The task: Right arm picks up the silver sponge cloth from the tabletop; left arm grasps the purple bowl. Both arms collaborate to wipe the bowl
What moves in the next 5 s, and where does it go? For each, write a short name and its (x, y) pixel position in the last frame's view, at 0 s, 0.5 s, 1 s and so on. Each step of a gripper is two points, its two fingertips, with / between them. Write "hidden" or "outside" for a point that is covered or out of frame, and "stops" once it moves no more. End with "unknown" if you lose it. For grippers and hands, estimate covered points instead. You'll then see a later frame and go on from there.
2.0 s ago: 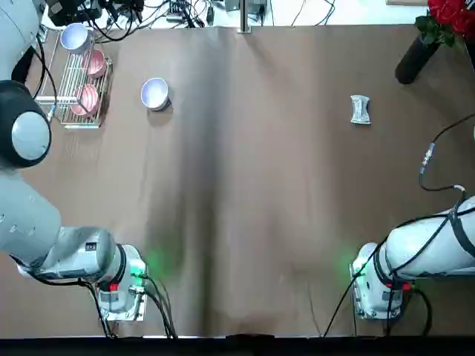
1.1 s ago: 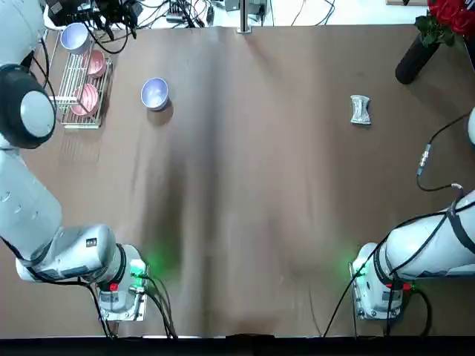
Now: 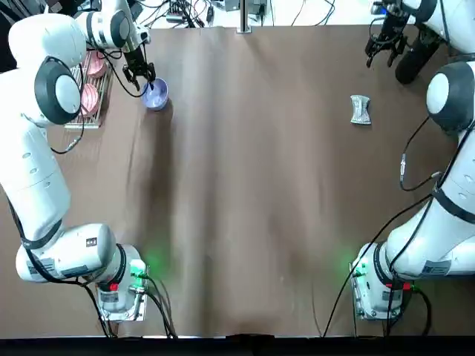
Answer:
purple bowl: (155, 94) (155, 94) (156, 94) (158, 94) (160, 89) (179, 78) (210, 83) (242, 100) (257, 108) stops
silver sponge cloth: (361, 110) (361, 110) (361, 110) (361, 110) (361, 110) (362, 105) (352, 94) (332, 78) (310, 78) (289, 90) (267, 102)
left gripper: (138, 90)/(153, 89) (139, 93)/(151, 91) (141, 95)/(149, 94) (144, 94)/(147, 94) (146, 89)/(149, 89) (164, 80)/(166, 79) (195, 85)/(198, 84) (227, 103)/(230, 102) (242, 112)/(245, 111) stops
right gripper: (368, 67)/(389, 66) (360, 92)/(376, 93) (358, 104)/(371, 106) (358, 108)/(369, 109) (360, 109)/(367, 111) (362, 105)/(365, 106) (353, 93)/(356, 95) (332, 78)/(335, 79) (311, 77)/(314, 78) (290, 89)/(293, 91) (268, 101)/(271, 103)

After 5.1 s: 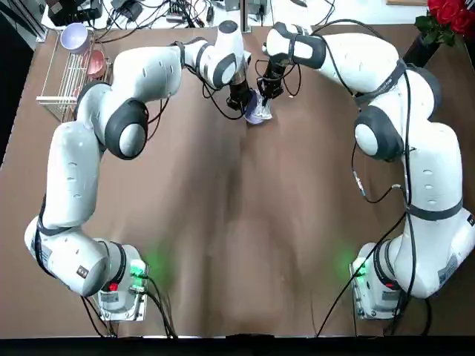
silver sponge cloth: (261, 105) (260, 107) (258, 108) (257, 108) (256, 108) (255, 107) (255, 106) (254, 105) (254, 103) (255, 100) (256, 96)
right gripper: (263, 105)/(266, 106) (261, 108)/(264, 109) (259, 111)/(262, 112) (258, 111)/(261, 112) (257, 111)/(260, 113) (257, 111)/(260, 113) (256, 111)/(259, 112) (255, 110)/(258, 111) (255, 106)/(258, 107) (256, 100)/(259, 102) (258, 95)/(260, 96)

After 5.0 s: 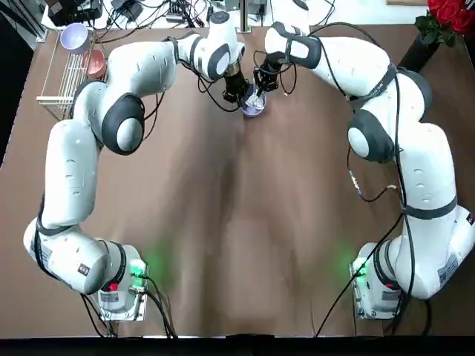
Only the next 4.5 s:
purple bowl: (253, 101) (253, 99) (239, 88) (199, 79) (168, 87) (157, 94) (153, 99) (148, 104) stops
silver sponge cloth: (256, 96) (278, 84) (324, 81) (356, 96) (366, 111) (367, 116) stops
left gripper: (239, 106)/(242, 105) (239, 104)/(242, 102) (224, 92)/(227, 91) (184, 80)/(187, 79) (153, 87)/(156, 87) (137, 76)/(145, 76) (124, 57)/(139, 57) (112, 38)/(134, 38) (111, 23)/(135, 25) (113, 20)/(138, 22)
right gripper: (258, 95)/(260, 96) (279, 83)/(282, 85) (325, 81)/(328, 82) (356, 96)/(360, 98) (366, 110)/(369, 112) outside outside outside outside outside

